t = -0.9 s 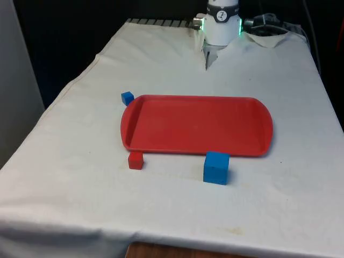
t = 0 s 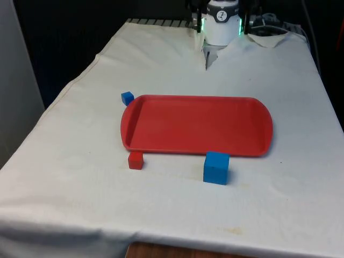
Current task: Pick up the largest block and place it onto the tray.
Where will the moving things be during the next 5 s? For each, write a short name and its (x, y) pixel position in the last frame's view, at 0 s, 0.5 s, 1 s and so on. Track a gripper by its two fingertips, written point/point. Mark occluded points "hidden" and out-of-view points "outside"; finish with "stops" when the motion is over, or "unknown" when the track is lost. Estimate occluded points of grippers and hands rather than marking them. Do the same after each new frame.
large blue block: (216, 168) (216, 168) (216, 168) (216, 168) (216, 168) (216, 168) (216, 168) (216, 168) (215, 165) (214, 154) (216, 133)
black two-finger gripper: (199, 33)/(246, 34) (203, 54)/(252, 57) (204, 75)/(253, 77) (203, 97)/(251, 101) (202, 120)/(250, 124) (201, 136)/(244, 140) (199, 151)/(238, 155) (197, 166)/(232, 169) (198, 167)/(229, 169) (200, 157)/(228, 159) (202, 136)/(230, 137)

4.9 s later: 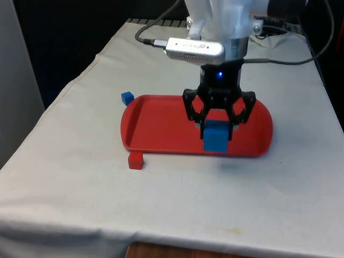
large blue block: (216, 136) (217, 122) (214, 114) (212, 107) (209, 107) (206, 108) (204, 110) (202, 115) (201, 119) stops
black two-finger gripper: (202, 139)/(230, 140) (202, 125)/(230, 126) (201, 117)/(228, 117) (199, 110)/(225, 111) (197, 110)/(222, 109) (195, 110)/(219, 110) (191, 112)/(217, 111) (186, 114)/(218, 113) (182, 113)/(220, 112) (183, 97)/(222, 94) (183, 84)/(224, 81)

